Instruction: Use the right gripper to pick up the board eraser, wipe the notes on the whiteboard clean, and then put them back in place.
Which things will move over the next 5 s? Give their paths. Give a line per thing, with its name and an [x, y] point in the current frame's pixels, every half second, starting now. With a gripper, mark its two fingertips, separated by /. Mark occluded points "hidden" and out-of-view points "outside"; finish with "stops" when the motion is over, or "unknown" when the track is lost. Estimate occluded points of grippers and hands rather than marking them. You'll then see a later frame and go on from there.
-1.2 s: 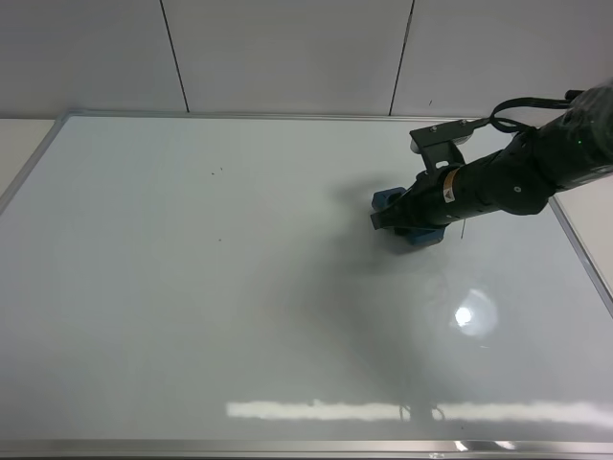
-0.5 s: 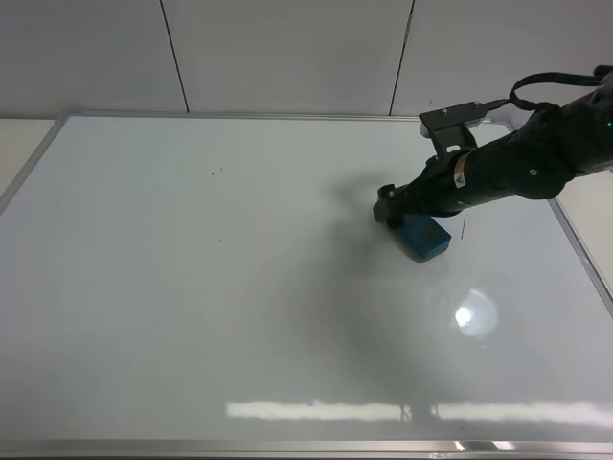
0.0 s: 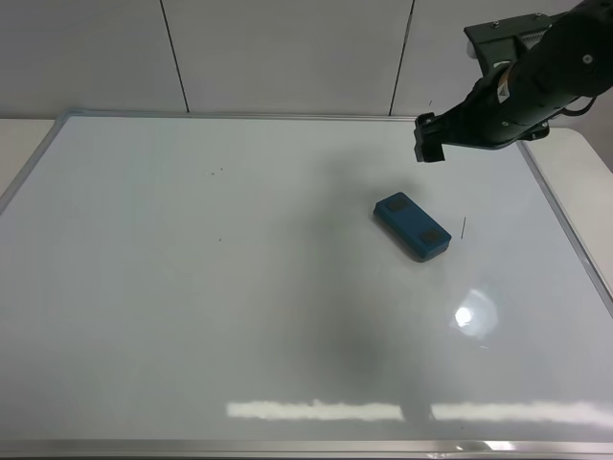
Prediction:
black robot gripper: [432, 159]/[420, 156] [518, 122]/[503, 126] outside outside outside outside outside outside outside outside outside

